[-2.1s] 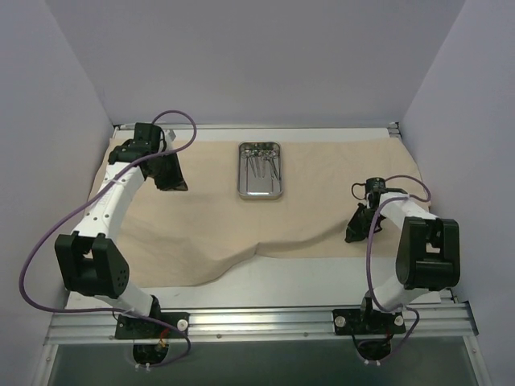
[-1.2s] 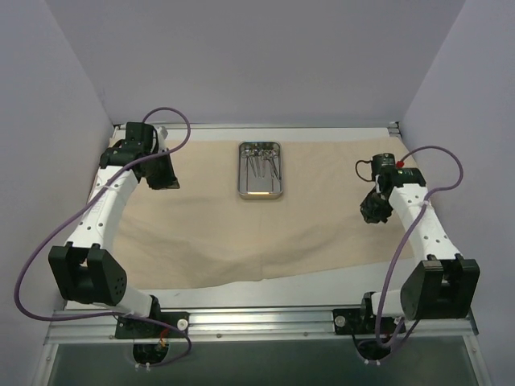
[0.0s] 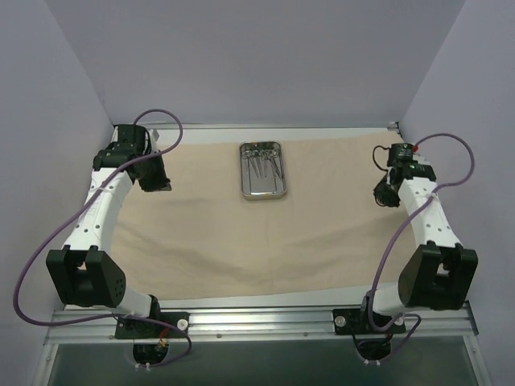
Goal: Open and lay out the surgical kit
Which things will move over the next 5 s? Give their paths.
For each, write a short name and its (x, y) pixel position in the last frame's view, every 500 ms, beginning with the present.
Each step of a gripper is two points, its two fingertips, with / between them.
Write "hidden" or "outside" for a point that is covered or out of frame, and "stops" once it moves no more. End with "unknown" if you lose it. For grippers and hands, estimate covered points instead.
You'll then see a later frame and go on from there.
robot's left gripper: (170, 188)/(170, 188) (173, 209)/(173, 209) (172, 202)/(172, 202) (169, 196)/(169, 196) (166, 193)/(166, 193) (166, 194)/(166, 194) (157, 190)/(161, 187) (186, 229)/(186, 229) (190, 247)/(190, 247) (189, 250)/(189, 250) (186, 250)/(186, 250)
robot's right gripper: (380, 200)/(382, 202) (341, 178)/(343, 179) (331, 195)/(333, 195) (313, 184)/(315, 184) (311, 185)/(313, 186) (312, 186)/(313, 187) (323, 174)/(326, 175) (280, 234)/(282, 233) (274, 258)/(277, 258) (270, 268)/(272, 268) (272, 270)/(274, 270)

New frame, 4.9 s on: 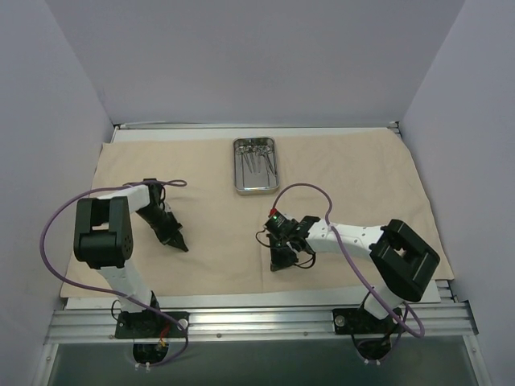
steel instrument tray: (256, 166) (256, 166) (256, 166) (256, 166) (254, 166) (254, 166) (257, 166) (290, 161) (330, 165) (348, 187) (346, 190)
steel surgical scissors: (246, 158) (246, 159) (246, 159) (246, 159) (246, 159) (246, 159) (247, 160) (279, 155) (319, 158) (336, 179) (335, 182)
robot's left gripper: (187, 250)/(187, 250) (175, 236)/(178, 234) (161, 204)/(182, 195) (174, 200)/(193, 193) (171, 201)/(191, 195) (170, 203)/(187, 198) (172, 203)/(185, 200) (176, 204)/(186, 201) (180, 205)/(191, 202) (180, 199)/(191, 196) (180, 199)/(193, 195)
robot's right gripper: (272, 270)/(274, 269) (268, 244)/(271, 244) (262, 185)/(292, 185) (284, 164)/(302, 166) (278, 168)/(294, 169) (270, 165)/(283, 165) (272, 168)/(274, 168) (304, 163)/(307, 164) (357, 173)/(360, 173) (365, 192)/(368, 192) (365, 188)/(378, 189)

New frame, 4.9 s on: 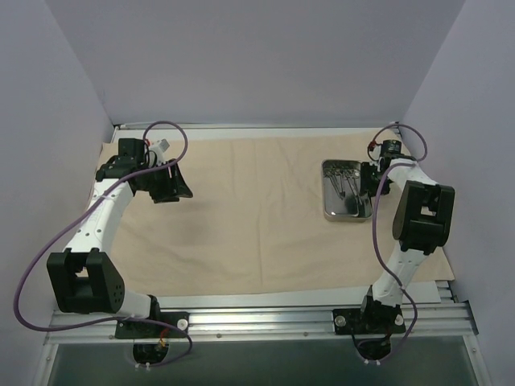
steel surgical scissors: (335, 183) (335, 182) (342, 184) (343, 184) (343, 184) (344, 184) (348, 184) (350, 186) (350, 187) (341, 185) (271, 184)
robot's left gripper: (180, 198)/(192, 194) (181, 201)/(194, 196) (182, 201)/(195, 197) (182, 201)/(195, 196) (182, 199)/(195, 195) (182, 199)/(197, 194) (183, 199)/(198, 193) (184, 199)/(198, 193) (187, 199)/(199, 194) (195, 198)/(208, 193) (229, 195)/(244, 194)
robot's right gripper: (362, 194)/(371, 195) (341, 162)/(355, 162) (328, 176)/(335, 176) (340, 165)/(343, 166) (341, 177)/(346, 177) (340, 181)/(347, 182) (343, 181)/(351, 181) (349, 180)/(351, 181) (350, 185)/(353, 185) (345, 182)/(348, 183) (270, 178)/(273, 180)

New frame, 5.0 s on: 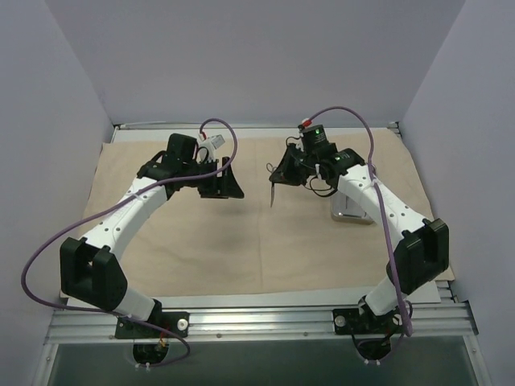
steel surgical scissors: (272, 184) (261, 184) (257, 184) (254, 194) (250, 217) (248, 235) (248, 243) (248, 244) (253, 238) (260, 229) (227, 204)
robot's left gripper: (229, 195)/(243, 194) (243, 192)/(258, 191) (254, 197)/(260, 196) (253, 207)/(253, 207) (246, 234)/(246, 234) (247, 252)/(247, 252) (247, 261)/(247, 261) (247, 262)/(247, 262) (245, 260)/(248, 259) (207, 219)/(219, 216) (209, 209)/(222, 206)
robot's right gripper: (272, 178)/(275, 180) (259, 179)/(261, 180) (256, 178)/(259, 180) (252, 174)/(263, 176) (273, 199)/(284, 186) (259, 243)/(258, 222) (258, 248)/(253, 230) (257, 247)/(253, 238) (257, 249)/(255, 244) (259, 237)/(259, 232) (219, 211)/(223, 209)

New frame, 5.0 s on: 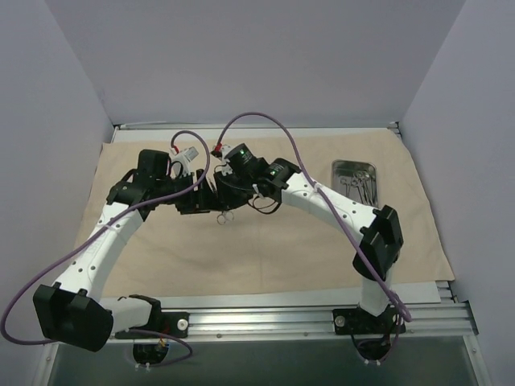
steel surgical scissors: (224, 203) (227, 184) (225, 187) (224, 191) (220, 208) (219, 220) stops
robot's left gripper: (211, 209)/(223, 206) (208, 204)/(221, 202) (215, 201)/(219, 200) (223, 200)/(223, 200) (218, 222)/(218, 222) (216, 228)/(216, 228) (217, 226)/(217, 226) (209, 233)/(215, 229) (203, 231)/(214, 226) (202, 219)/(212, 214) (203, 220)/(213, 215)
robot's right gripper: (219, 207)/(222, 206) (223, 190)/(227, 190) (221, 193)/(225, 194) (220, 192)/(229, 193) (257, 168)/(286, 173) (289, 176)/(319, 183) (294, 175)/(323, 181) (295, 174)/(324, 181) (321, 169)/(350, 171) (375, 185)/(397, 190) (369, 180)/(387, 185)

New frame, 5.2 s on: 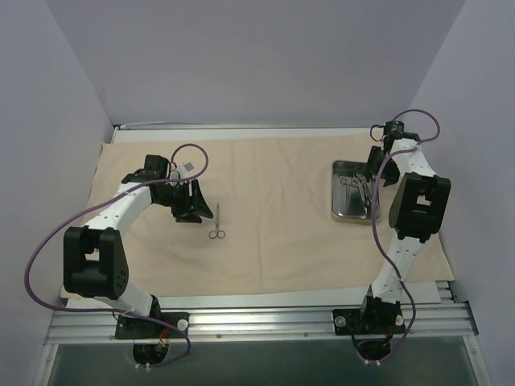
steel instrument tray: (355, 191) (350, 187) (344, 190) (341, 196) (338, 200) (338, 200) (338, 200) (337, 200) (332, 200) (350, 195) (367, 189)
robot's right gripper: (370, 181)/(384, 185) (372, 189)/(375, 190) (364, 199)/(367, 201) (348, 198)/(360, 216) (338, 156)/(355, 153) (328, 180)/(335, 165) (325, 184)/(327, 171) (320, 191)/(322, 179) (330, 182)/(332, 178) (371, 178)/(374, 177) (384, 184)/(396, 184)

